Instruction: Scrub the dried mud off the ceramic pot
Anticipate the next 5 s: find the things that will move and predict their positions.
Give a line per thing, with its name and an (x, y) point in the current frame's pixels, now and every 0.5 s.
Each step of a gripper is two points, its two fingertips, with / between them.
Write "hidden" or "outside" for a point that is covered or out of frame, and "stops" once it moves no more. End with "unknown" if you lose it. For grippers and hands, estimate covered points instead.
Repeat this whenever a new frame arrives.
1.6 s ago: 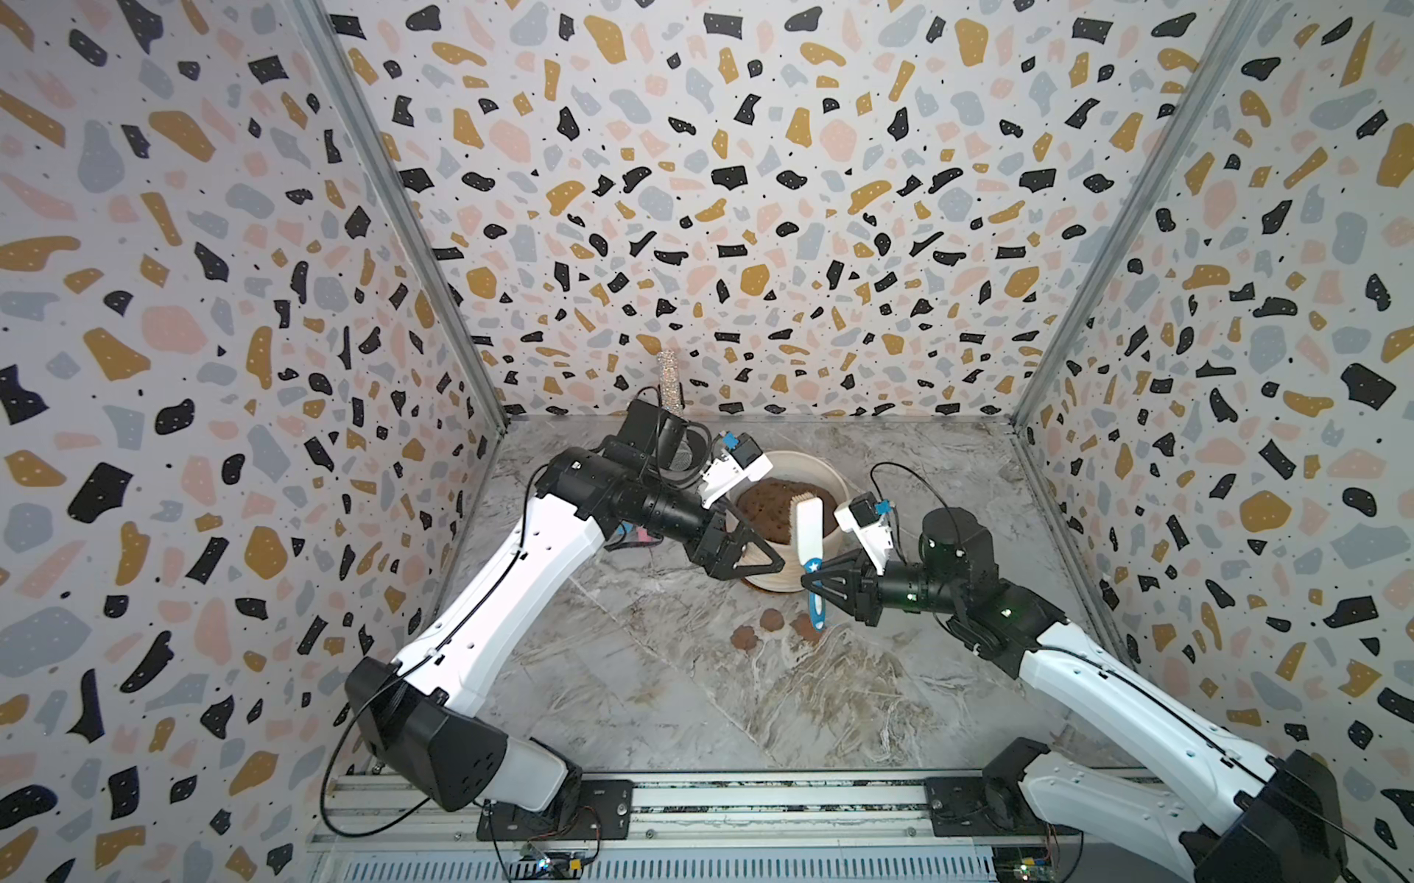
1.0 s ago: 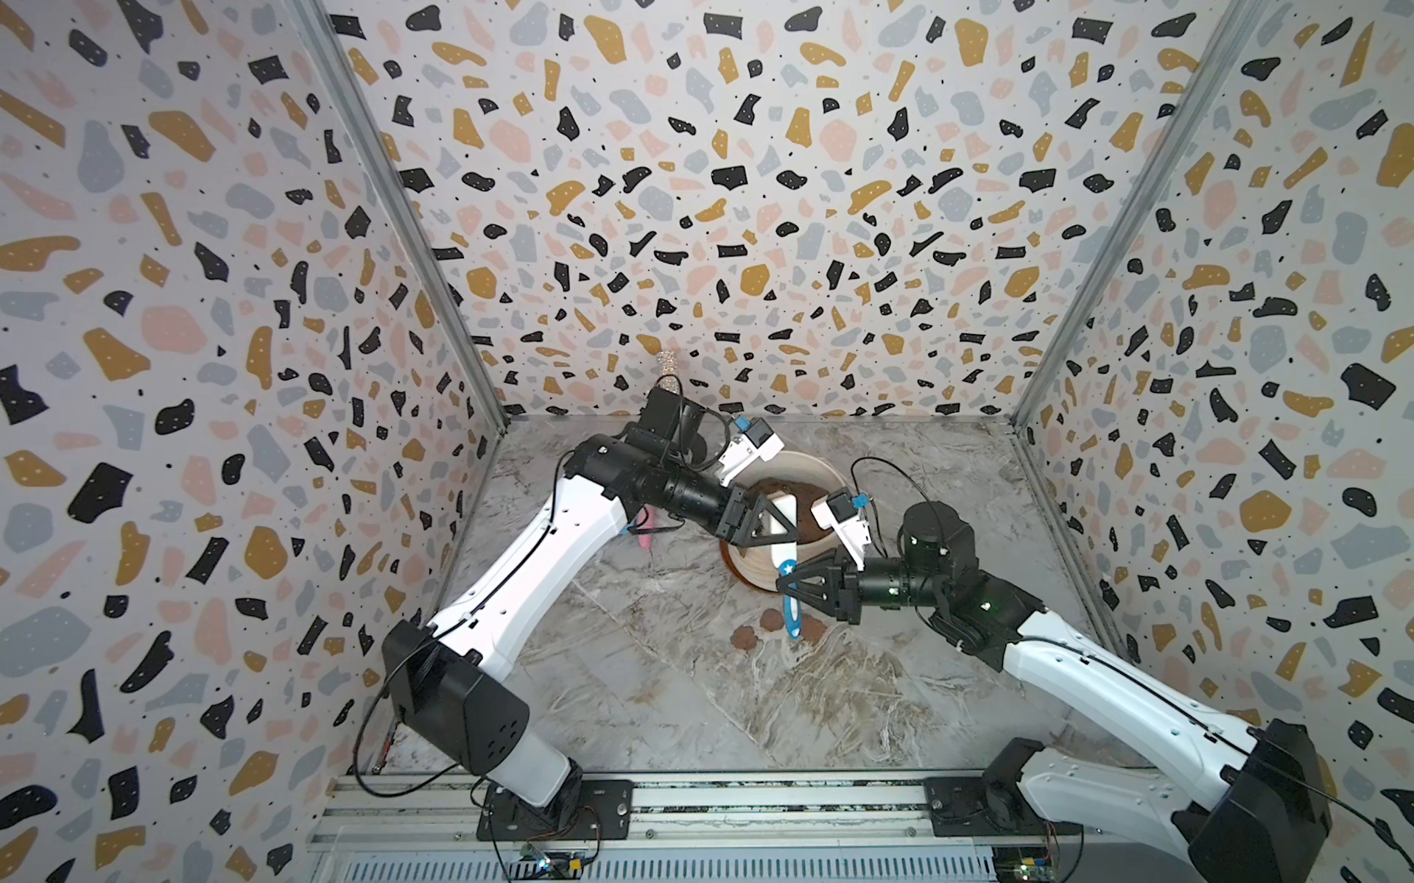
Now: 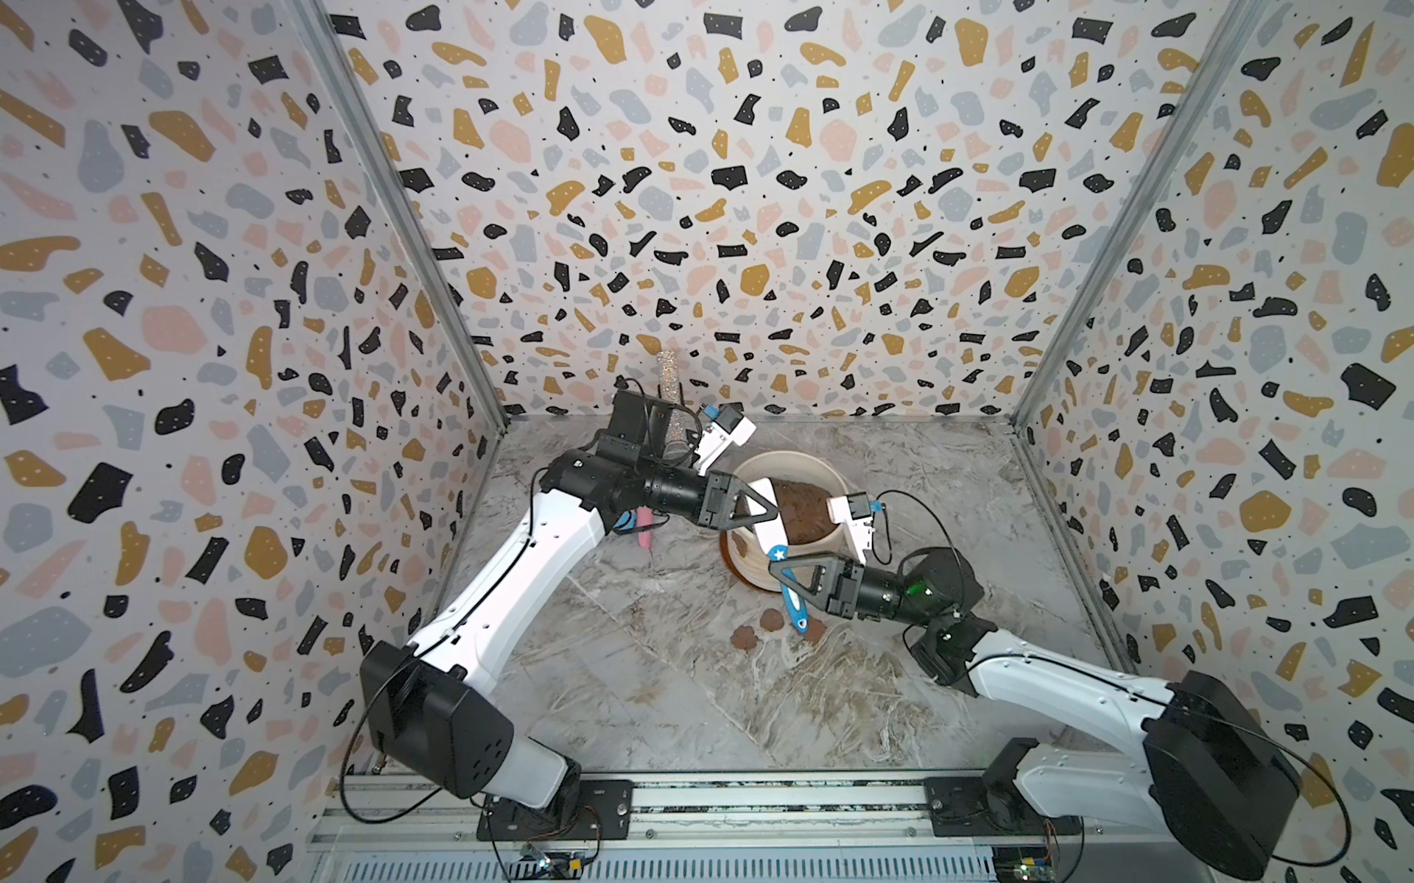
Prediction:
white and blue scrub brush: (778, 556) (774, 589) (770, 610) (764, 583) (773, 605) (815, 611) (893, 533) (905, 547) (898, 558) (929, 547) (953, 555)
left gripper: (771, 523)/(775, 508) (674, 511)/(680, 492) (591, 508)/(597, 486) (561, 541)/(563, 519) (572, 541)/(577, 521) (627, 552)/(630, 532) (712, 585)/(707, 570) (735, 545)/(746, 522) (754, 552)/(767, 536) (774, 559)/(783, 542) (805, 550)/(816, 534)
right gripper: (775, 578)/(782, 565) (775, 608)/(783, 596) (774, 626)/(783, 616) (764, 600)/(775, 592) (771, 618)/(782, 609) (816, 627)/(826, 613) (889, 550)/(896, 533) (898, 563)/(907, 550) (893, 574)/(902, 561) (924, 564)/(931, 551) (946, 575)/(953, 560)

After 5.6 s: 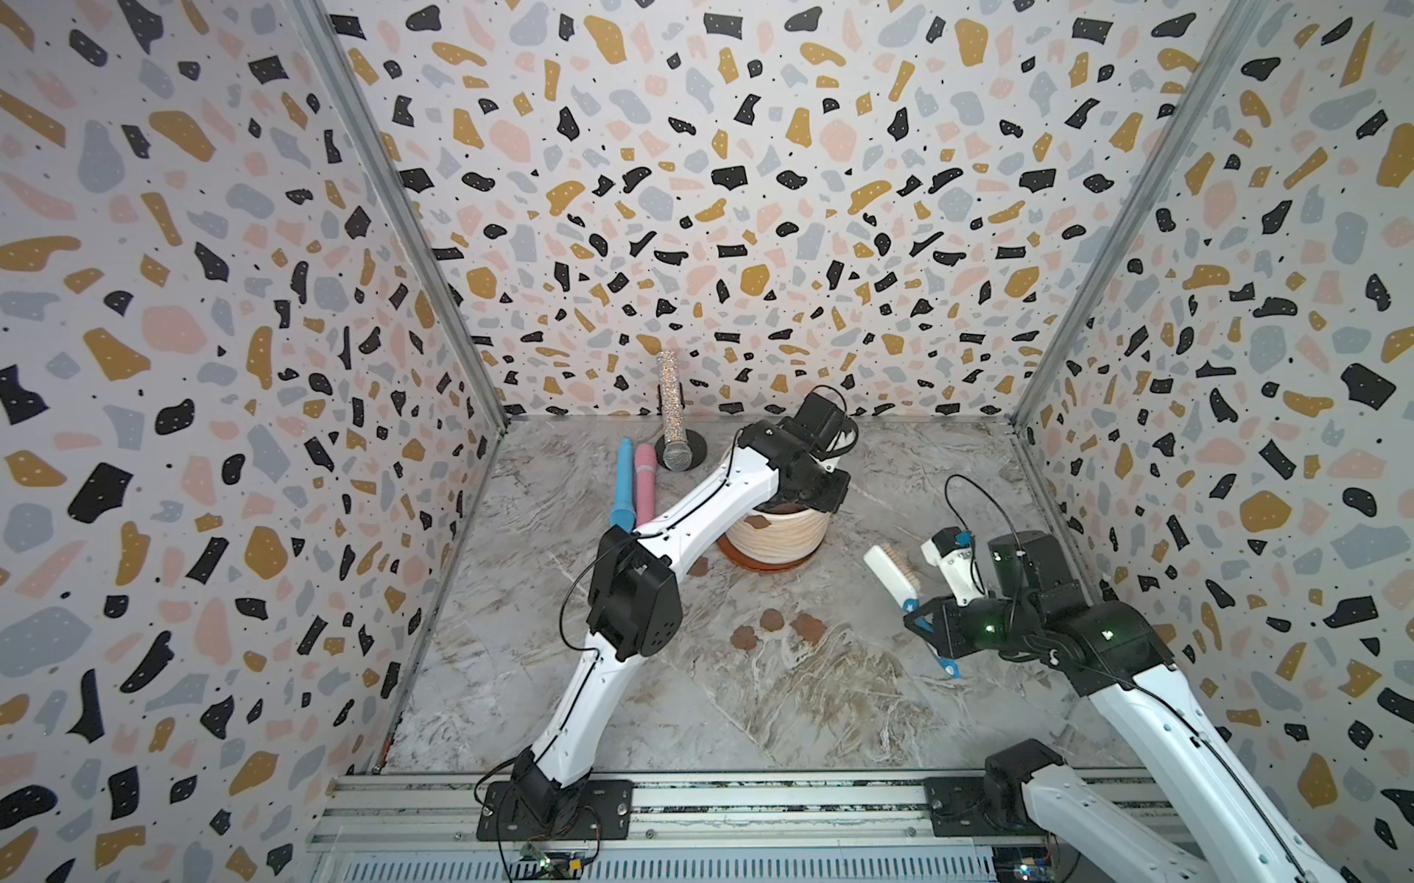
white and blue scrub brush: (912, 609) (847, 576) (786, 537) (764, 524) (793, 551) (855, 573) (921, 566) (920, 578) (901, 588) stops
left gripper: (833, 512)/(844, 494) (813, 482)/(826, 467) (677, 534)/(680, 513) (612, 571)/(613, 540) (612, 576)/(612, 544) (620, 580)/(625, 552) (615, 604)/(624, 576) (606, 617)/(615, 588) (606, 618)/(615, 589) (613, 612)/(620, 584) (620, 605)/(625, 573)
right gripper: (910, 629)/(919, 616) (853, 595)/(862, 582) (794, 553)/(803, 540) (767, 538)/(778, 525) (796, 564)/(807, 551) (856, 585)/(867, 574) (916, 580)/(928, 573) (913, 589)/(927, 586) (904, 578)/(913, 565) (910, 539)/(905, 503) (913, 570)/(910, 535)

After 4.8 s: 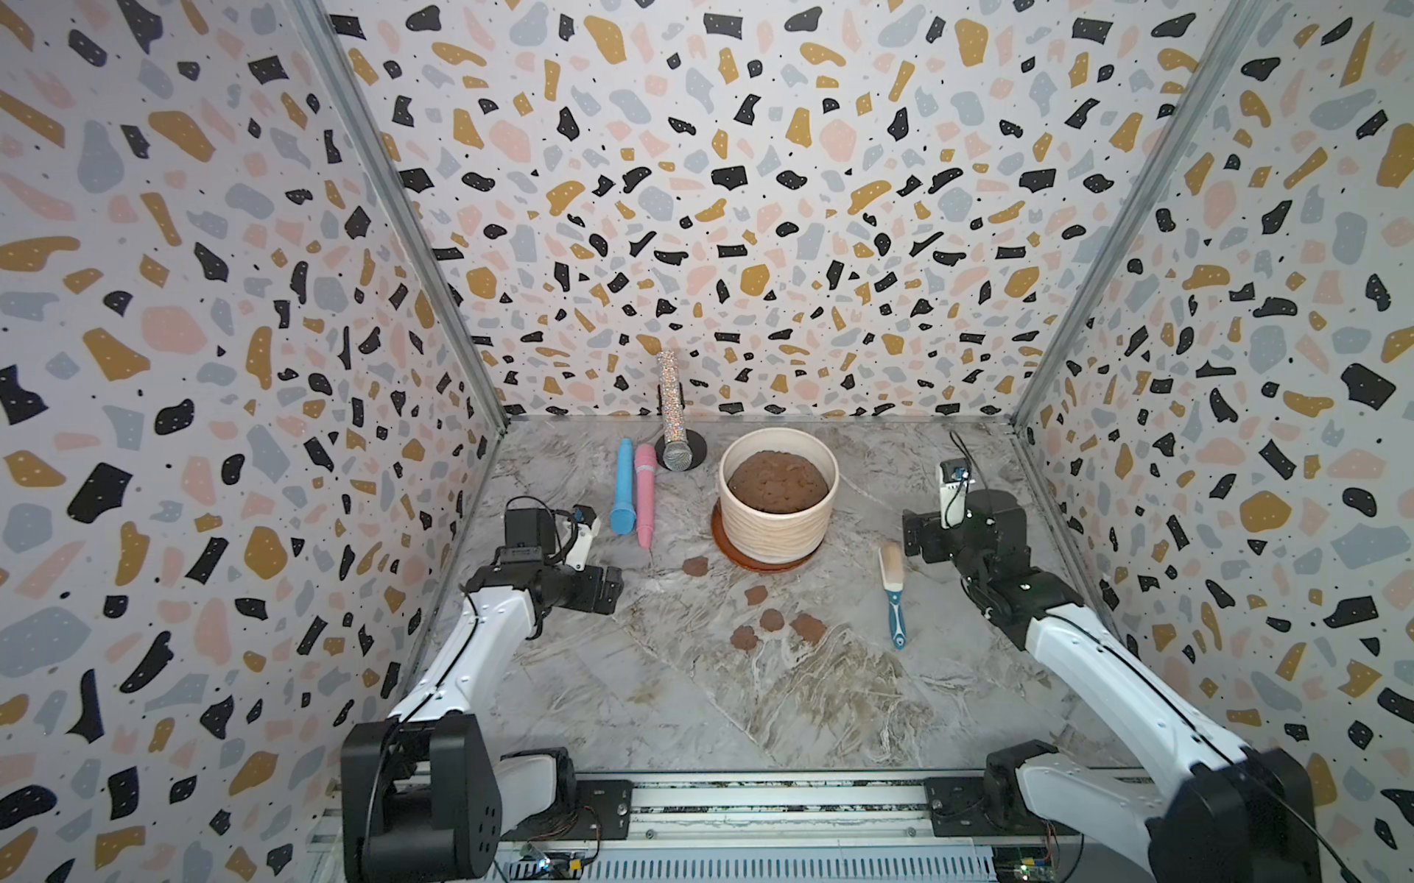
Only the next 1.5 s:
left gripper: (616, 609)/(621, 581) (626, 598)/(631, 561) stops
right gripper: (908, 554)/(904, 517) (920, 593)/(919, 563) stops

